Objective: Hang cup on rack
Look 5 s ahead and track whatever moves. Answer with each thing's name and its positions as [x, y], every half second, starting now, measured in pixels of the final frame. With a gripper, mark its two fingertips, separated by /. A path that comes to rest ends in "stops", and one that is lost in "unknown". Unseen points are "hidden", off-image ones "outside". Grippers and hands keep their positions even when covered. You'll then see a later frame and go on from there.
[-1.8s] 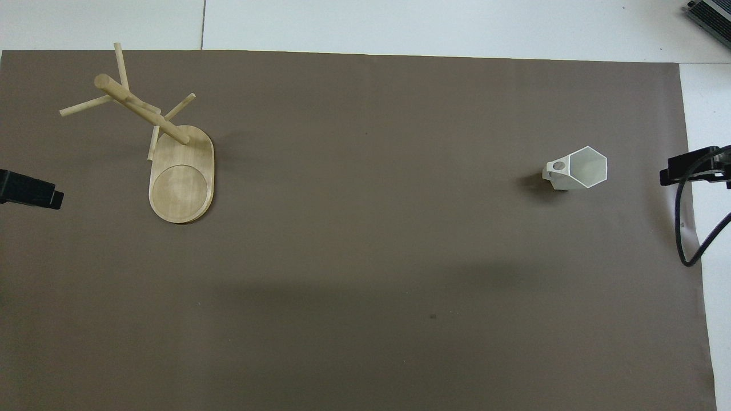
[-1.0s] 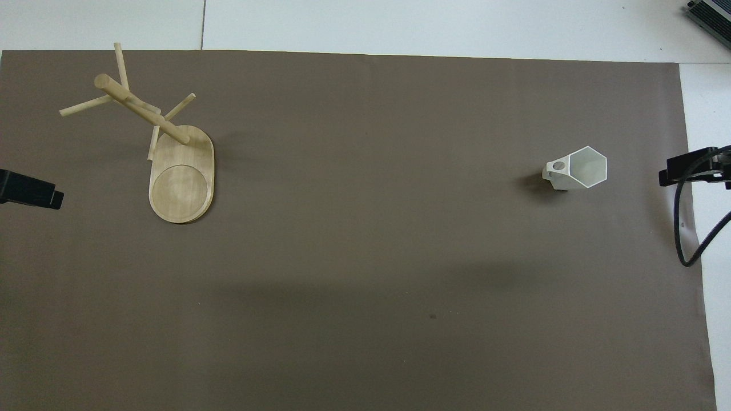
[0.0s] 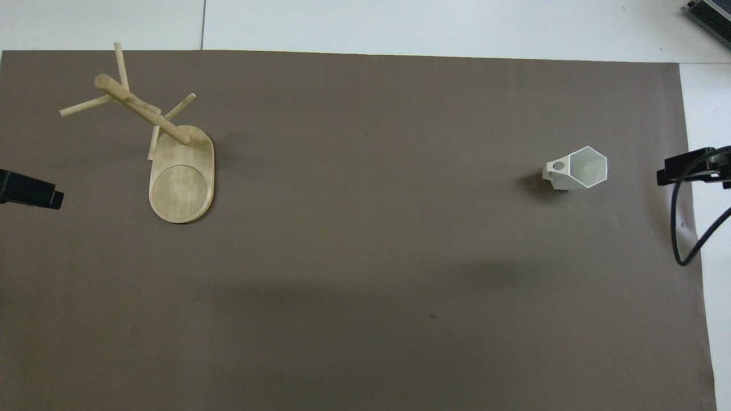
robot's right gripper: [723, 182]/[662, 179] [723, 179]/[662, 176] [714, 176]/[655, 175] [672, 179]/[619, 178] [639, 171]/[592, 172] [641, 173]/[595, 172] [630, 175]/[586, 174] [622, 174]/[580, 172] [619, 171]/[578, 167] [618, 167]/[579, 165] [611, 164]/[578, 162]

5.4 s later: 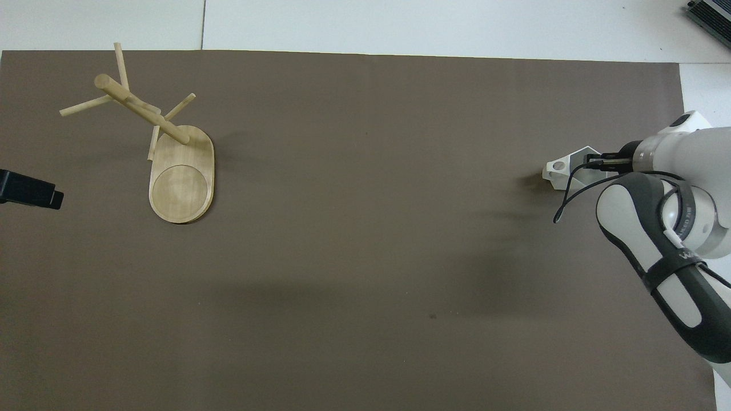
white faceted cup: [577, 169] [573, 167] [573, 167] [576, 165] [580, 162] [585, 159] [593, 157] [609, 162] [625, 174] [624, 175] [589, 172]
robot's left gripper: [52, 199]/outside [52, 199]/outside [52, 199]/outside [52, 199]/outside [52, 199]/outside [52, 199]/outside [52, 199]/outside [52, 199]/outside [57, 199]/outside [67, 192]/outside [69, 192]/outside
robot's right gripper: [601, 163]/[583, 163] [593, 163]/[590, 163] [593, 163]/[590, 163] [594, 161]/[592, 161] [600, 157]/[597, 157] [608, 151]/[605, 151] [617, 150]/[614, 150] [632, 155]/[630, 155] [653, 167]/[651, 167] [646, 167]/[643, 167] [617, 163]/[615, 163]

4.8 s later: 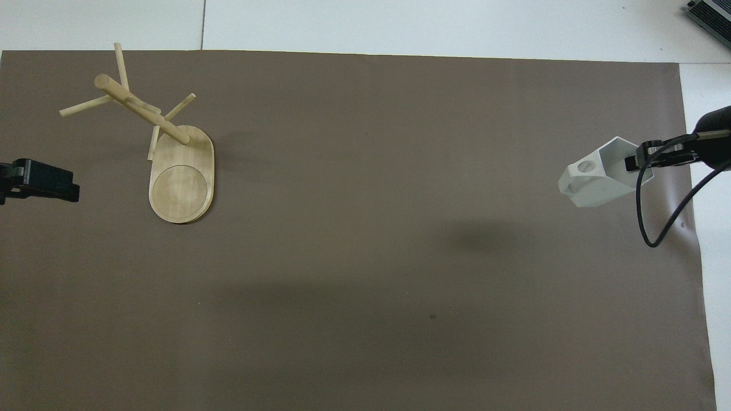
white faceted cup: [605, 172] [569, 171] [523, 177] [481, 190] [417, 214] [384, 212] [356, 194] [324, 180] [289, 175] [268, 184] [269, 182]
robot's left gripper: [69, 192]/outside [70, 192]/outside [70, 192]/outside [70, 192]/[0, 195] [73, 191]/[3, 196] [84, 192]/[15, 200] [124, 185]/[64, 214] [154, 155]/[121, 216] [171, 156]/[156, 226] [201, 169]/[192, 239] [219, 168]/[217, 235]
robot's right gripper: [631, 164]/[629, 165] [593, 163]/[591, 164] [542, 171]/[540, 171] [493, 188]/[491, 187] [444, 207]/[441, 207] [414, 207]/[411, 206] [389, 189]/[386, 188] [355, 177]/[352, 176] [311, 181]/[308, 180] stops

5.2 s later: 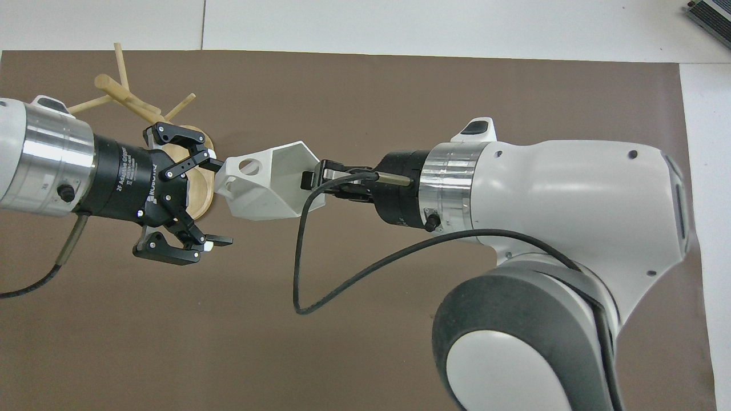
white faceted cup: [270, 182] [273, 178] [274, 175] [275, 171] [276, 171] [276, 170] [276, 170] [276, 170] [278, 170] [279, 170] [271, 164]
robot's left gripper: [228, 170]/[226, 237] [245, 181]/[246, 245] [248, 179]/[251, 243] [241, 162]/[249, 227] [245, 156]/[255, 222] [251, 160]/[263, 223] [251, 159]/[264, 223] [252, 157]/[265, 222] [254, 159]/[265, 211] [254, 161]/[265, 209] [239, 153]/[252, 201]
robot's right gripper: [309, 181]/[306, 180] [312, 179]/[309, 178] [314, 175]/[311, 174] [314, 175]/[311, 174] [314, 173]/[312, 172] [315, 171]/[312, 170] [315, 171]/[312, 170] [315, 171]/[312, 170] [315, 171]/[312, 170] [316, 170]/[313, 169] [330, 178]/[298, 164]

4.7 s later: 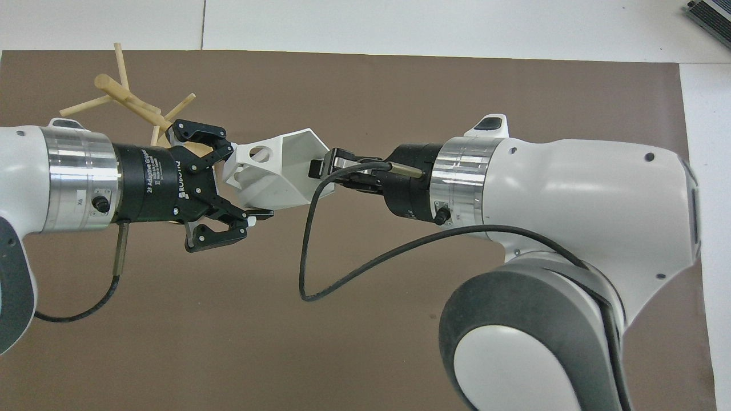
white faceted cup: [279, 170] [265, 160] [252, 141] [240, 131] [232, 125] [217, 121] [193, 133] [166, 136] [154, 133] [147, 131] [143, 129]
robot's left gripper: [251, 159]/[263, 207] [236, 149]/[251, 196] [221, 143]/[243, 178] [202, 133]/[226, 156] [190, 126]/[216, 147] [163, 129]/[191, 150] [137, 151]/[168, 170] [122, 147]/[154, 164] [113, 146]/[146, 160] [104, 144]/[137, 156] [109, 144]/[142, 155]
robot's right gripper: [318, 172]/[310, 168] [341, 182]/[294, 162] [342, 181]/[293, 160] [366, 167]/[317, 149] [405, 165]/[353, 168] [482, 170]/[430, 182] [560, 164]/[507, 180] [613, 168]/[558, 179] [640, 178]/[583, 182] [658, 185]/[599, 183] [675, 186]/[614, 183]

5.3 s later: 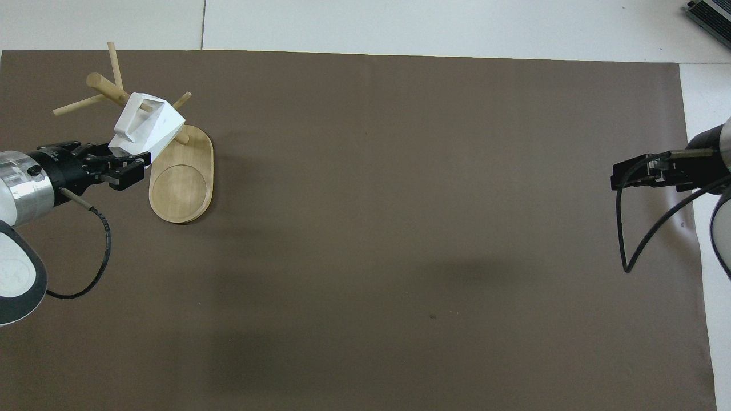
white faceted cup: [147, 129] [147, 129] [153, 121] [164, 109] stops
robot's left gripper: [111, 145]/[144, 154] [112, 145]/[144, 154] [106, 144]/[145, 155] [98, 142]/[145, 155] [102, 142]/[147, 164] [95, 159]/[127, 203] [93, 155]/[106, 212] [102, 148]/[89, 205] [111, 147]/[64, 184] [86, 158]/[20, 161] [76, 184]/[9, 175]
robot's right gripper: [676, 184]/[615, 183] [692, 185]/[631, 186] [699, 185]/[637, 185] [708, 187]/[647, 185] stops

